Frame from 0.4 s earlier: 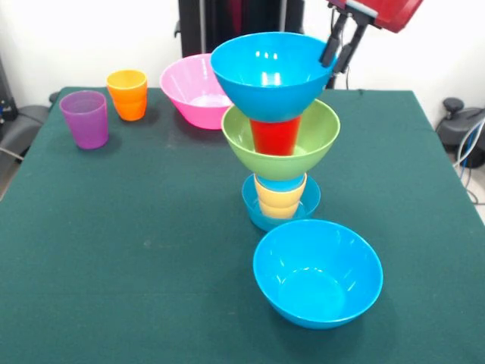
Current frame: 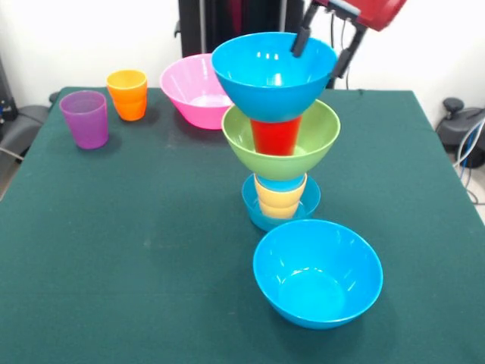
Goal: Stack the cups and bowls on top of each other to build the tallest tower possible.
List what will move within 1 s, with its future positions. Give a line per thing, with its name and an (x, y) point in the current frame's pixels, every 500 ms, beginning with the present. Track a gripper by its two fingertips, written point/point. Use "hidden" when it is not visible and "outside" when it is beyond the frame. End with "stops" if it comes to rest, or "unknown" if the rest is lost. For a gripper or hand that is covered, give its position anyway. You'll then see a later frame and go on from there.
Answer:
gripper: (338, 76)/(308, 60) (317, 68)/(287, 51) (326, 52)/(296, 35)

